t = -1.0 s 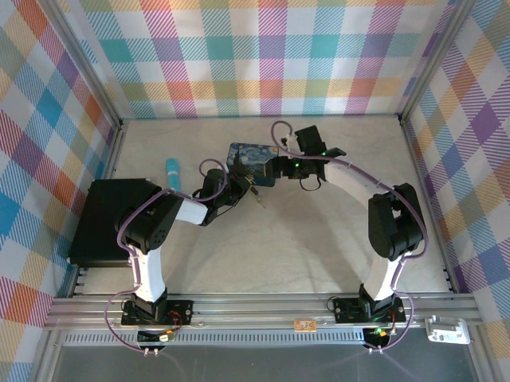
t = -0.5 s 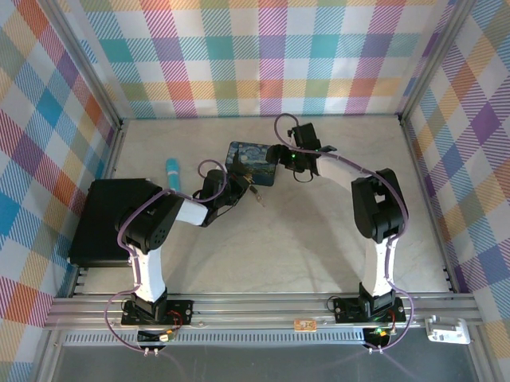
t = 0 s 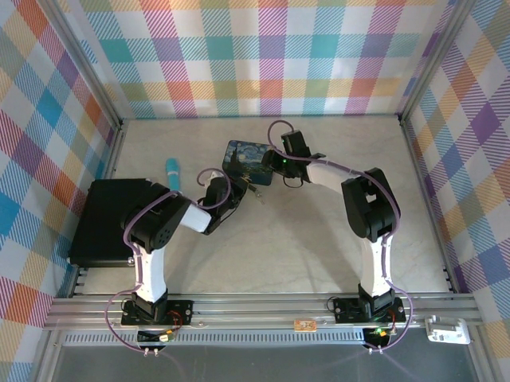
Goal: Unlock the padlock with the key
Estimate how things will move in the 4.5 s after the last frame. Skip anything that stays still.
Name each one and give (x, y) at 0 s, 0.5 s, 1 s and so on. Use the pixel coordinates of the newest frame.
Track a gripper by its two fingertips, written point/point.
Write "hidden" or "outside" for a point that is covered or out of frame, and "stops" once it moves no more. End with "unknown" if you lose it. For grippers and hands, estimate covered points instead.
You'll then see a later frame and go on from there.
small black padlock with keys: (252, 189) (249, 191) (246, 194) (246, 206) (251, 219) stops
robot's left gripper: (246, 182)/(246, 182) (238, 181)/(238, 181) (235, 187)/(235, 187) (242, 194)/(242, 194) (251, 212)/(251, 212) (248, 212)/(259, 208) (219, 182)/(246, 177) (149, 189)/(178, 179) (142, 199)/(169, 190) (156, 193)/(183, 189)
robot's right gripper: (265, 162)/(276, 167) (268, 162)/(277, 167) (266, 158)/(282, 164) (281, 170)/(307, 172) (299, 189)/(326, 191) (309, 191)/(336, 193) (328, 179)/(354, 182) (330, 185)/(356, 183) (337, 185)/(363, 185) (337, 183)/(363, 183)

